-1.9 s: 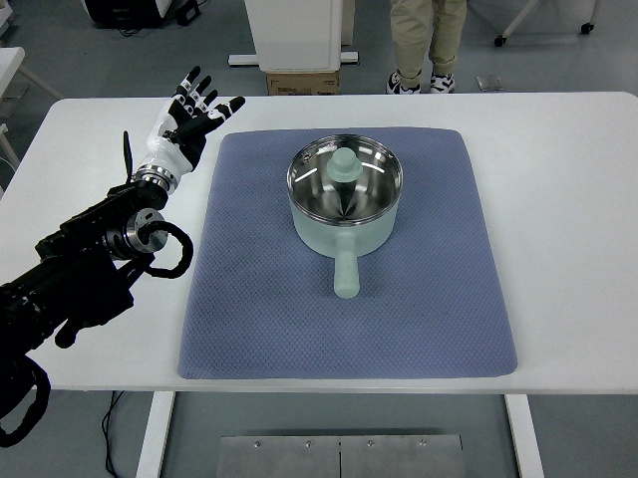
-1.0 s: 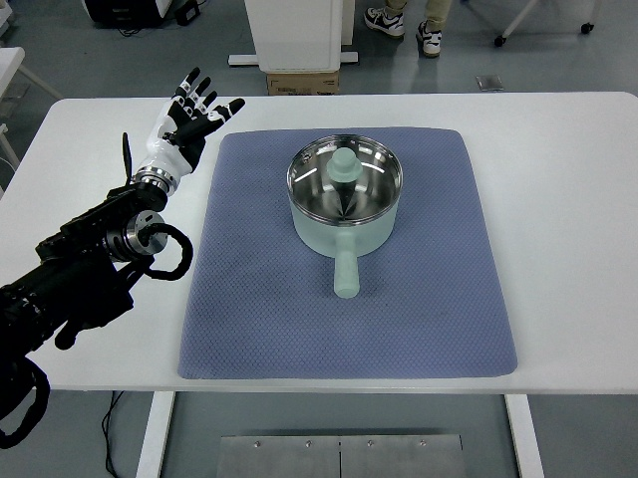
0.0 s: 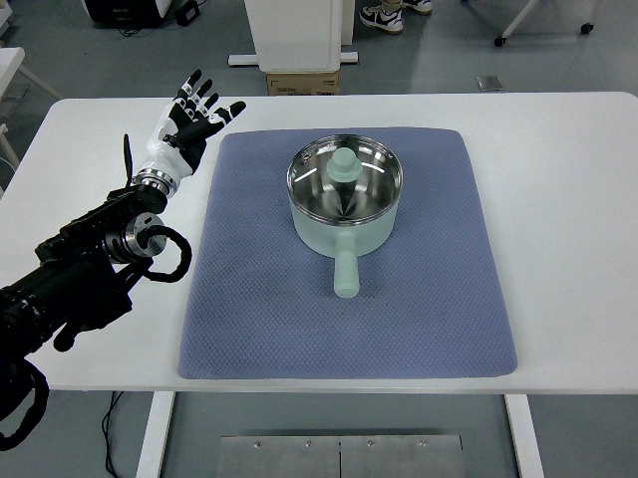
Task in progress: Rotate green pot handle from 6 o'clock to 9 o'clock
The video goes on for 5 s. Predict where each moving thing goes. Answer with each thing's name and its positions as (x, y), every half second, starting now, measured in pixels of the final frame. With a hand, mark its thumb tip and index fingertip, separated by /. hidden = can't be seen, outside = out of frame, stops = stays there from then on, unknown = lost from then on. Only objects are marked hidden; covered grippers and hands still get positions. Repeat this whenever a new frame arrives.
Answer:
black and white robot hand: (243, 104)/(199, 71) (238, 97)/(193, 64) (236, 47)/(189, 1) (218, 17)/(169, 0) (207, 0)/(158, 0) outside outside (440, 139)/(525, 2) (417, 179)/(522, 63) (386, 223)/(510, 135) (358, 263)/(488, 203)

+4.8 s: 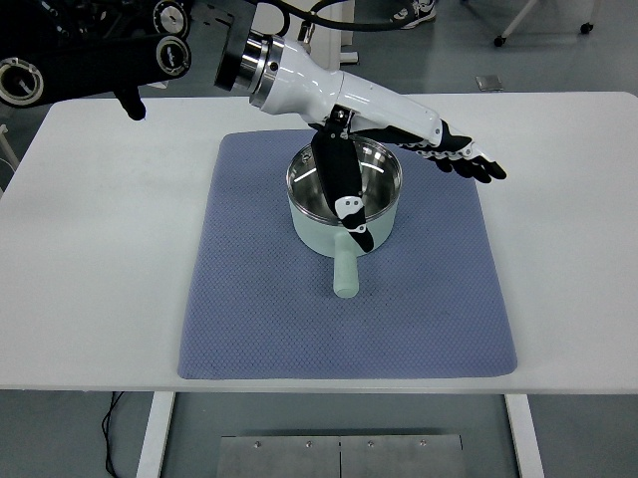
green pot with lid: (345, 203) (345, 203) (345, 203) (345, 203) (345, 203) (344, 203) (338, 202) (331, 200) (325, 197) (320, 194) (315, 190)
black and white robot hand: (369, 248)/(503, 176) (342, 284)/(468, 240) (316, 320)/(432, 304) (303, 325)/(414, 318) (293, 324)/(400, 320) (278, 321)/(382, 322) (252, 312)/(351, 319) (219, 295)/(314, 306) (188, 278)/(281, 290) (172, 260)/(263, 269) (154, 243)/(243, 248)

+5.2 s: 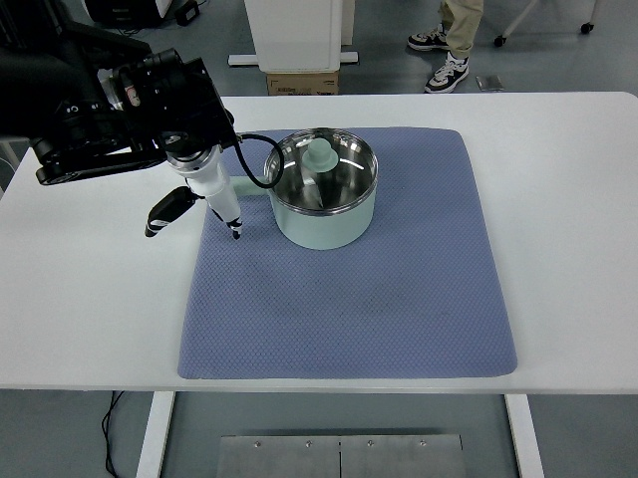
black and white robot hand: (149, 235)/(236, 238) (144, 231)/(231, 233) (227, 270)/(325, 262) (296, 279)/(394, 257) (315, 179)/(369, 127) (332, 80)/(342, 0) (268, 52)/(245, 0) (214, 43)/(171, 13) (182, 60)/(138, 43) (205, 89)/(166, 72) (215, 97)/(177, 80)

